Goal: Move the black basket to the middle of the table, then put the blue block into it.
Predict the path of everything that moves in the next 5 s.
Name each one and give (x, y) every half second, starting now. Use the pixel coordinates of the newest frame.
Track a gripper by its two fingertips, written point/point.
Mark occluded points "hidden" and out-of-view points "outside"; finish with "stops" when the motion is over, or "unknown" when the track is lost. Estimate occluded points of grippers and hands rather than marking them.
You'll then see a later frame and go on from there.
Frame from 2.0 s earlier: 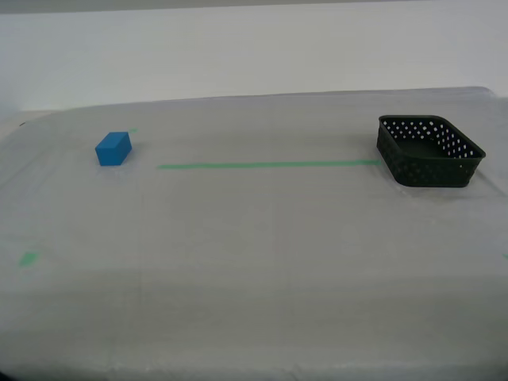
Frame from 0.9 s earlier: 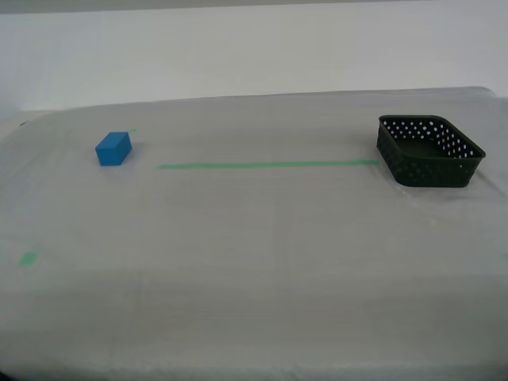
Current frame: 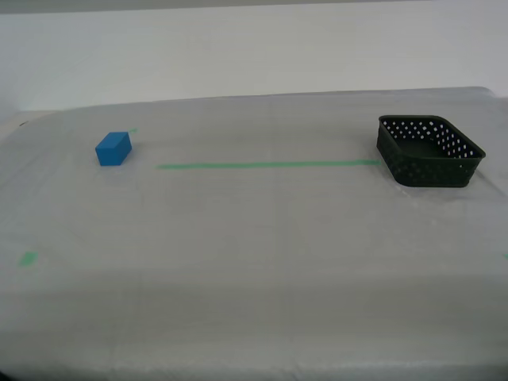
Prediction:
right gripper: outside outside (492, 18)/(497, 19) (499, 25)/(503, 27) outside outside outside (506, 36)/(506, 39) outside outside (479, 67)/(506, 70)

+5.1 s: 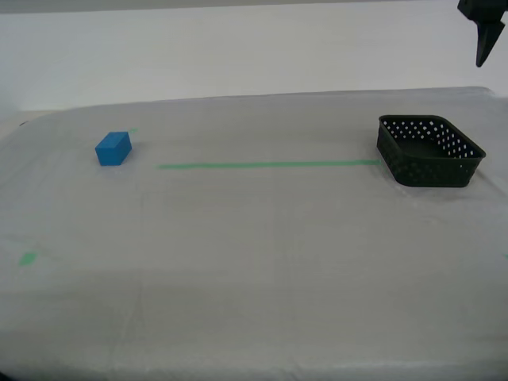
right gripper: (479, 67)/(506, 70) (458, 97)/(506, 99) (456, 100)/(504, 102) (450, 113)/(496, 115) (444, 125)/(488, 127) (439, 136)/(481, 138) (437, 144)/(478, 146) (437, 148)/(476, 149) (438, 151)/(476, 152) (441, 153)/(473, 154) (446, 153)/(470, 154)

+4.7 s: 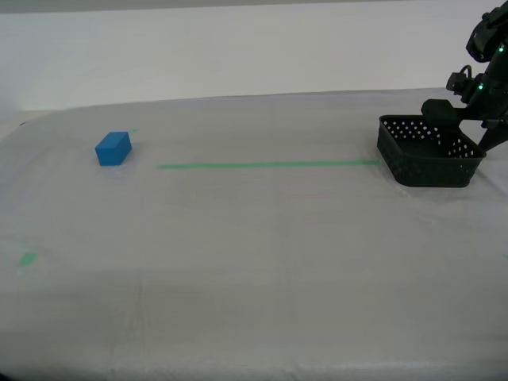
black perforated basket: (429, 151) (429, 151) (429, 151) (429, 151) (433, 142) (437, 132) (439, 123) (425, 112) (402, 95) (385, 64) (366, 35)
right gripper: (444, 153)/(471, 154) (448, 153)/(469, 153) (453, 152)/(466, 153) (457, 152)/(463, 152) (460, 142)/(466, 143) (464, 132)/(469, 133) (465, 122)/(471, 123) (452, 111)/(458, 112) (429, 93)/(435, 94) (414, 59)/(419, 60) (395, 28)/(400, 29)

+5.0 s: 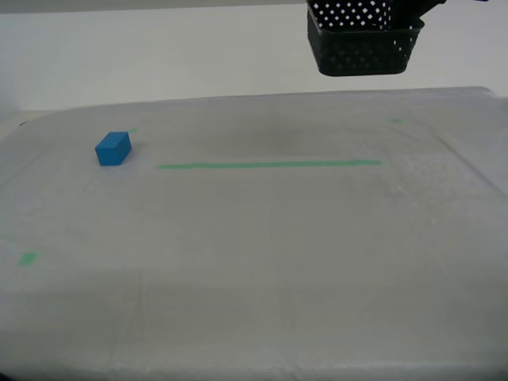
black perforated basket: (364, 34) (322, 32) (283, 63) (271, 101) (266, 134) (269, 152) (271, 156) stops
right gripper: (393, 28)/(398, 29) (353, 27)/(358, 28) (314, 60)/(320, 61) (302, 97)/(307, 98) (296, 129)/(301, 130) (298, 147)/(303, 148) (298, 151)/(305, 152) (294, 151)/(308, 152) (289, 149)/(314, 150) (285, 144)/(322, 146) (283, 123)/(327, 124)

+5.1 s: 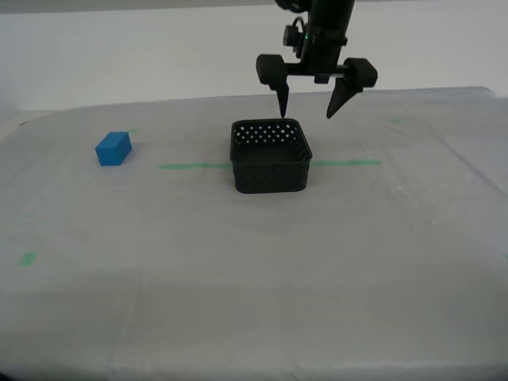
right gripper: (283, 117)/(328, 118) (322, 69)/(372, 67) (376, 63)/(430, 62) (425, 90)/(481, 94) (429, 102)/(484, 106) (425, 108)/(477, 111) stops

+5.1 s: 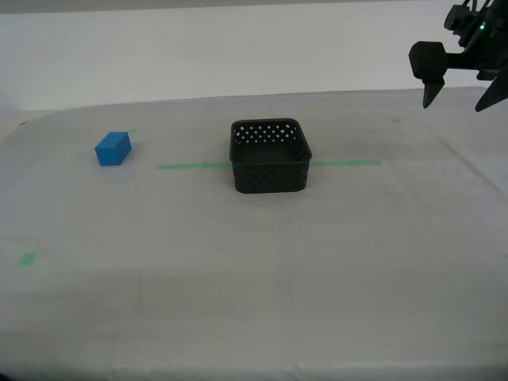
left gripper: outside outside (61, 16)/(66, 15) (67, 26)/(74, 26) (58, 27)/(79, 26) (49, 28)/(83, 27) (40, 29)/(87, 27) (35, 27)/(85, 24) (32, 28)/(86, 25) (41, 39)/(91, 35) (57, 58)/(103, 53)

